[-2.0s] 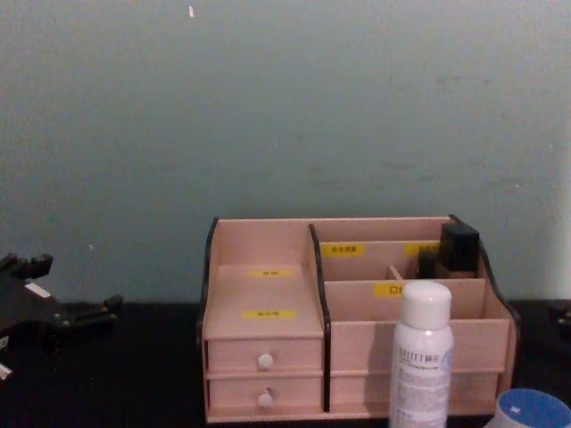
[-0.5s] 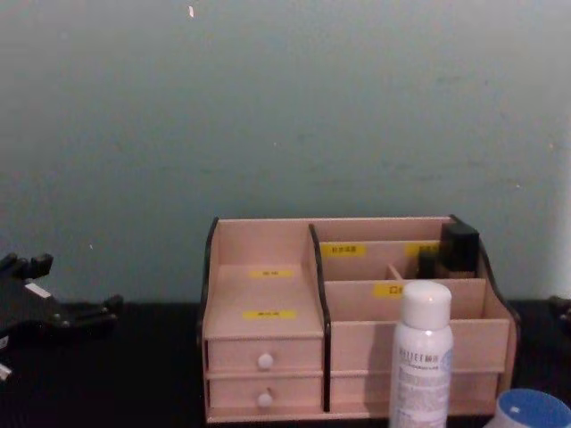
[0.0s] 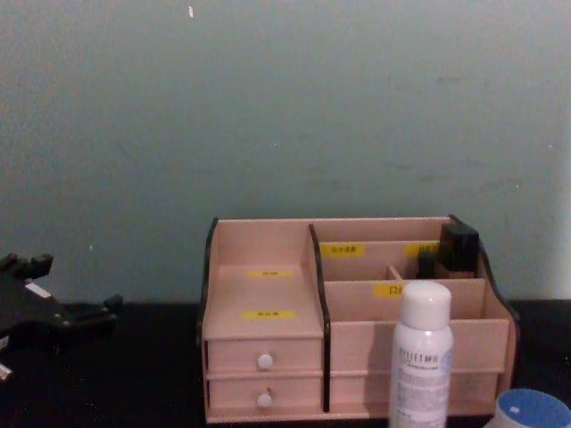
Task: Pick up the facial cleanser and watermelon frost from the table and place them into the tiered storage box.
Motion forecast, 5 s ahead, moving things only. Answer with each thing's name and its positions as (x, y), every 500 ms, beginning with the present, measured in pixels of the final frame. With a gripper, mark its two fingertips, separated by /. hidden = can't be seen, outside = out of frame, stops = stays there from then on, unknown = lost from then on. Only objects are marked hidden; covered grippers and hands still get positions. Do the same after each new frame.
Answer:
robot's right gripper: outside outside (503, 348)/(555, 297) (444, 378)/(492, 326) (417, 385)/(465, 335) (403, 379)/(452, 333) (395, 377)/(443, 333) (385, 379)/(432, 336) (384, 379)/(432, 338) (385, 378)/(431, 338) (393, 369)/(421, 344)

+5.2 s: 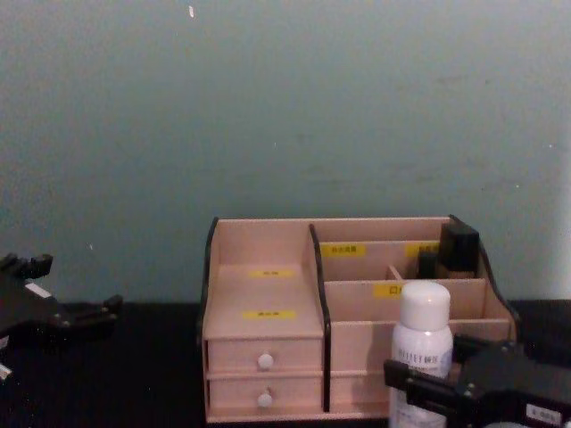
white spray bottle: (420, 373) (420, 373) (424, 339) (428, 254) (422, 202) (407, 194) (391, 195) (385, 192) (379, 201) (374, 210) (372, 222)
robot's right gripper: (393, 369)/(421, 344) (393, 369)/(421, 344) (397, 331)/(425, 310) (401, 238)/(430, 222) (398, 187)/(427, 175) (380, 184)/(409, 172) (366, 188)/(396, 176) (360, 185)/(390, 173) (355, 187)/(385, 176) (349, 199)/(379, 187) (349, 214)/(378, 201)

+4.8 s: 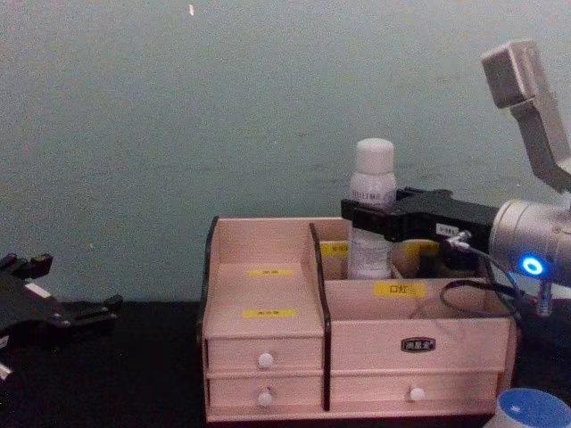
white spray bottle: (372, 216) (371, 231) (373, 240) (374, 243) (370, 253) stops
robot's right gripper: (349, 208)/(378, 196) (349, 223)/(377, 211) (351, 233)/(380, 221) (353, 233)/(381, 221) (348, 236)/(388, 219) (344, 238)/(392, 217) (368, 195)/(420, 174) (430, 203)/(482, 176) (513, 254)/(563, 219) (553, 335)/outside (540, 398)/outside

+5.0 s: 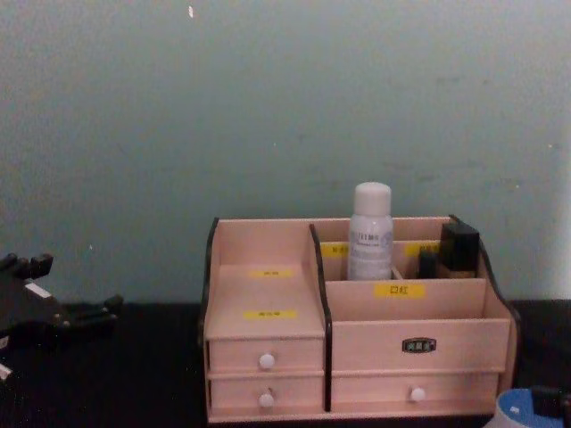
robot's right gripper: (540, 398)/outside (531, 421)/outside (527, 426)/(569, 390) outside/(569, 398) outside/(566, 403) outside/(568, 406) stops

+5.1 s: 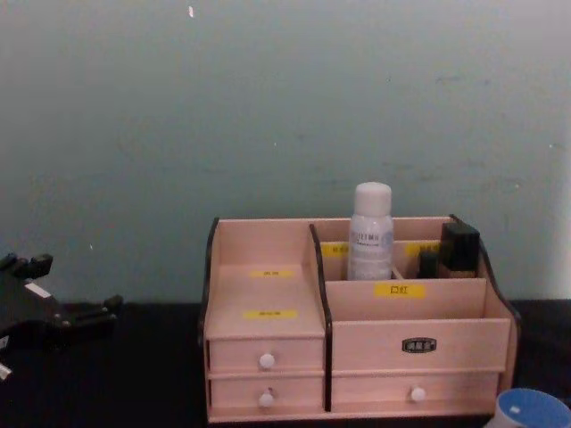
frosted cream jar with blue lid: (527, 425) (527, 425) (527, 425) (526, 424) (504, 400) (482, 375) (422, 335) (365, 304) (323, 283) (286, 276) (271, 275)
robot's right gripper: outside/(564, 410) outside/(559, 412) outside/(559, 412) outside/(559, 410) (528, 416)/(557, 391) (494, 372)/(520, 347) (424, 324)/(450, 300) (366, 294)/(393, 271) (323, 267)/(351, 246) (284, 261)/(314, 241) (265, 259)/(295, 241)

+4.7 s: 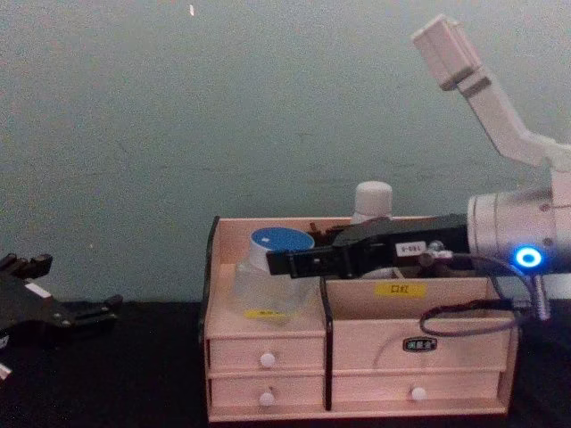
robot's right gripper: (274, 263)/(303, 243) (263, 261)/(293, 243) (261, 270)/(291, 252) (261, 273)/(291, 256) (261, 273)/(291, 256) (256, 277)/(299, 253) (259, 260)/(302, 237) (317, 224)/(358, 196) (482, 258)/(527, 232) outside outside

